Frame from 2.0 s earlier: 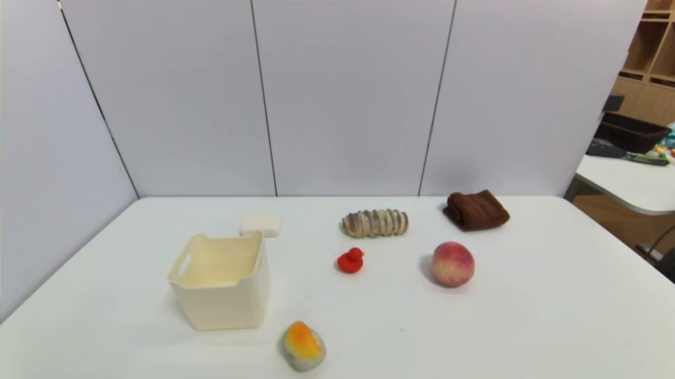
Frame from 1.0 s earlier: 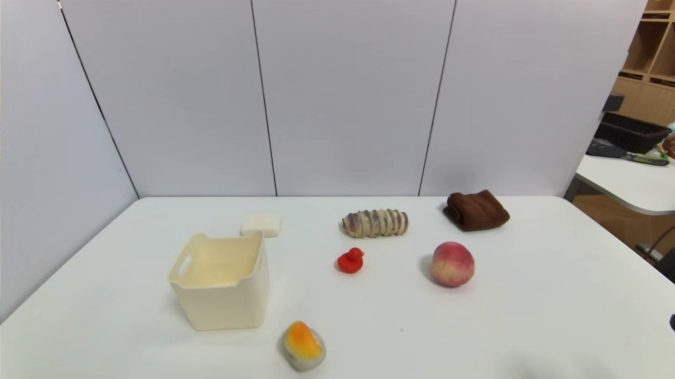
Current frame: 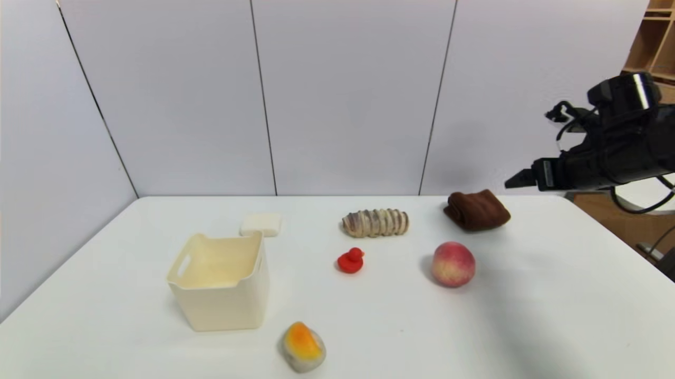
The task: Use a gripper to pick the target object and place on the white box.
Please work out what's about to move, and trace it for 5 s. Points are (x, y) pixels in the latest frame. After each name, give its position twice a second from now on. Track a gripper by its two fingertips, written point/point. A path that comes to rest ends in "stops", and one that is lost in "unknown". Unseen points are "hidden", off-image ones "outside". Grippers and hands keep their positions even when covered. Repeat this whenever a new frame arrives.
robot's right gripper: (507, 190)/(557, 189) (476, 207)/(518, 205) (469, 215)/(510, 212) (469, 209)/(510, 206) (469, 197)/(511, 195) (464, 198)/(505, 196) (456, 203)/(497, 200) (464, 202)/(505, 199) (466, 202)/(507, 200) (460, 202)/(501, 199) (459, 203)/(499, 200)

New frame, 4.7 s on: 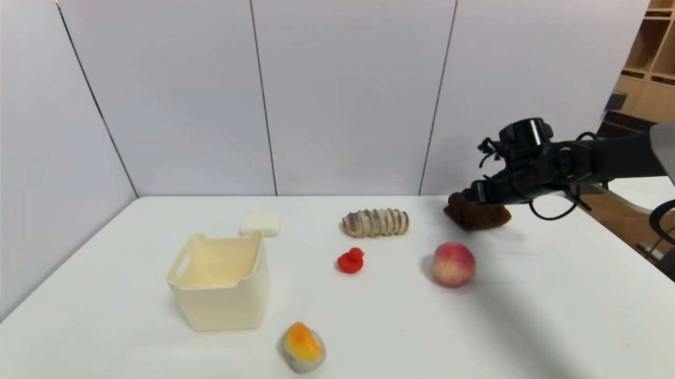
brown towel: (477, 211) (477, 211) (477, 211) (477, 212) (477, 212) (477, 210) (476, 190) (471, 172) (412, 174) (347, 192) (291, 188)
robot's right gripper: (459, 204)/(500, 201) (460, 205)/(500, 202) (458, 213)/(498, 210) (458, 216)/(497, 213) (469, 218)/(491, 216) (479, 214)/(485, 214) (483, 195)/(489, 194) (469, 154)/(476, 153) (415, 139)/(421, 137) (335, 173)/(342, 170) (285, 177)/(292, 173)

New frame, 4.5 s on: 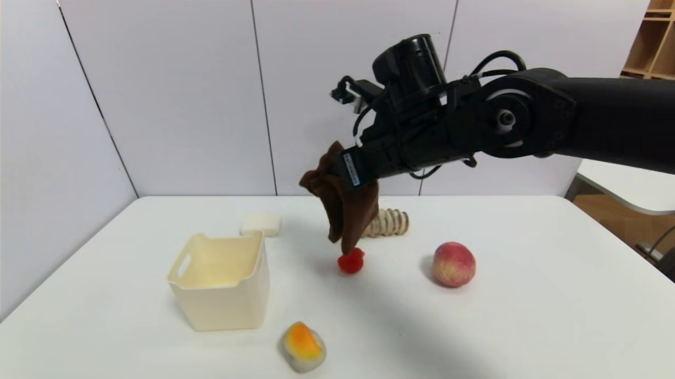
brown towel: (343, 195) (288, 187) (233, 180) (198, 194) (199, 225) (210, 240) (218, 246) (225, 250) (230, 251) (233, 251) (238, 248)
cream white plastic box: (220, 282) (220, 282) (220, 282) (220, 282) (220, 282) (220, 282) (222, 280) (227, 280) (232, 281) (235, 281) (242, 276)
robot's right gripper: (332, 174)/(338, 171) (281, 175)/(288, 171) (221, 154)/(230, 149) (178, 162)/(189, 157) (185, 205)/(193, 199) (202, 223)/(209, 217) (210, 235)/(217, 229) (221, 242)/(228, 236) (224, 251)/(230, 244) (225, 254)/(230, 247) (216, 262)/(237, 235)

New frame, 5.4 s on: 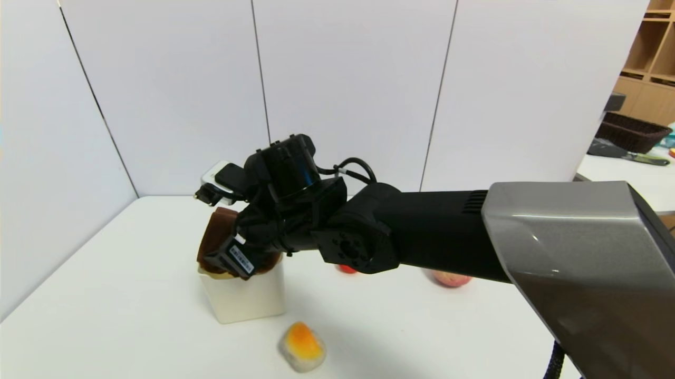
robot's right gripper: (209, 256)/(240, 219) (211, 243)/(248, 201) (224, 253)/(261, 208) (226, 244)/(264, 197) (261, 193)/(302, 160) (368, 156)/(408, 142) (530, 166)/(585, 158) outside outside stops

